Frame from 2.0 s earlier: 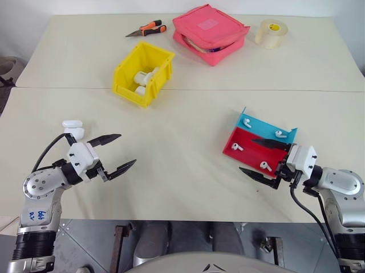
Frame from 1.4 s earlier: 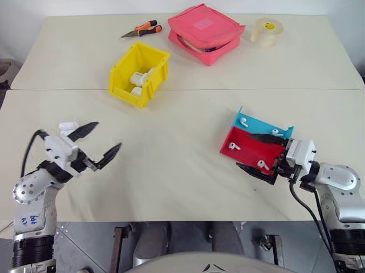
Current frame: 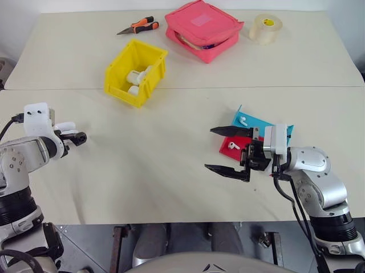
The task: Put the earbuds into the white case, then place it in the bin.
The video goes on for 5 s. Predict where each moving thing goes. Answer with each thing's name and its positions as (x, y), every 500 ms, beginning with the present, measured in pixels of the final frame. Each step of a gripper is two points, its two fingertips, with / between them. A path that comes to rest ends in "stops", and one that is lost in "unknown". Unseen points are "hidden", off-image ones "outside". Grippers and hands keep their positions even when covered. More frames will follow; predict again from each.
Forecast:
white earbud charging case: (66, 132) (66, 132) (73, 130) (107, 119) (182, 111) (204, 140) (209, 152) (212, 159) (211, 159) (210, 159) (206, 156)
white earbud: hidden hidden hidden hidden (269, 167) (267, 165) (270, 167) (272, 168) (270, 167) (268, 166) (259, 154)
left gripper: (52, 134)/(84, 136) (55, 134)/(80, 135) (63, 132)/(85, 134) (99, 118)/(122, 127) (177, 107)/(194, 129) (201, 130)/(213, 160) (206, 140)/(217, 172) (209, 146)/(219, 179) (208, 146)/(218, 179) (207, 146)/(217, 179) (203, 144)/(213, 175)
right gripper: (210, 130)/(204, 165) (209, 130)/(202, 164) (210, 130)/(203, 165) (220, 131)/(212, 164) (266, 142)/(249, 172) (303, 171)/(281, 196) (285, 163)/(268, 185) (273, 158)/(262, 176) (271, 160)/(263, 173) (268, 162)/(263, 170) (259, 149)/(254, 156)

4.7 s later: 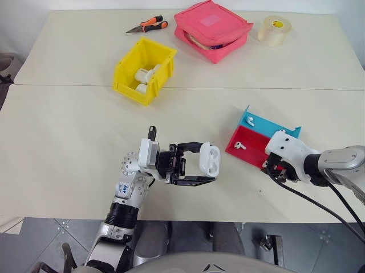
white earbud charging case: (209, 160) (204, 154) (200, 148) (199, 140) (202, 135) (204, 134) (205, 133) (204, 135) (201, 138) (194, 139) (189, 139)
white earbud: (267, 166) (253, 146) (238, 125) (220, 117) (213, 120) (216, 117) (215, 118) (210, 124) (206, 128) (197, 131) (192, 133)
left gripper: (206, 146)/(216, 179) (202, 142)/(211, 173) (197, 139)/(206, 167) (196, 133)/(205, 160) (199, 129)/(208, 156) (201, 128)/(210, 155) (201, 127)/(211, 154) (201, 129)/(210, 155) (197, 131)/(207, 157) (190, 131)/(201, 157) (186, 131)/(197, 155)
right gripper: (267, 163)/(263, 169) (253, 140)/(248, 147) (239, 118)/(233, 126) (222, 108)/(215, 116) (215, 112)/(207, 119) (218, 109)/(210, 116) (217, 109)/(209, 117) (211, 115)/(205, 123) (230, 124)/(221, 135) (281, 140)/(263, 156) (318, 143)/(295, 165)

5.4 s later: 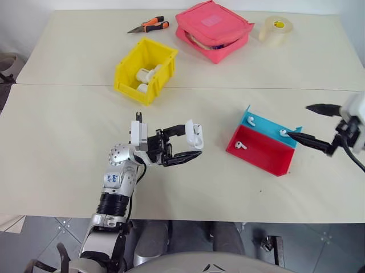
white earbud charging case: (194, 135) (197, 132) (197, 132) (197, 132) (198, 131) (201, 130) (208, 126) (208, 125) (209, 126) (205, 130) (193, 137)
white earbud: (197, 129) (199, 126) (200, 126) (199, 126) (200, 125) (204, 124) (210, 121) (212, 120) (212, 120) (208, 124) (198, 131)
white earbud: (285, 134) (284, 133) (284, 132) (283, 129) (280, 127) (274, 121) (252, 105) (227, 118) (216, 125) (210, 133) (199, 141)
left gripper: (190, 129)/(202, 152) (193, 126)/(205, 149) (193, 126)/(207, 148) (193, 126)/(206, 148) (193, 125)/(207, 148) (197, 125)/(210, 147) (203, 121)/(216, 144) (205, 120)/(216, 143) (206, 120)/(217, 144) (202, 124)/(211, 147) (193, 128)/(198, 151)
right gripper: (305, 107)/(287, 133) (287, 110)/(282, 135) (281, 118)/(279, 136) (282, 122)/(281, 132) (278, 123)/(278, 130) (272, 116)/(271, 123) (252, 99)/(248, 107) (228, 112)/(224, 119) (217, 120)/(213, 127) (218, 126)/(215, 132) (224, 132)/(222, 137)

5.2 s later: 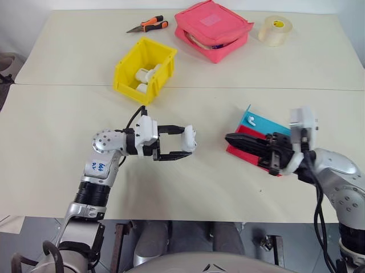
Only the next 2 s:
white earbud charging case: (189, 139) (196, 147) (163, 125) (143, 83) (133, 62)
left gripper: (189, 130)/(192, 153) (196, 136)/(198, 160) (158, 118)/(169, 135) (136, 82)/(152, 90) (124, 64)/(144, 67)
right gripper: (227, 135)/(225, 138) (208, 148)/(207, 150) (238, 126)/(227, 142) (248, 109)/(228, 134) (249, 100)/(225, 129)

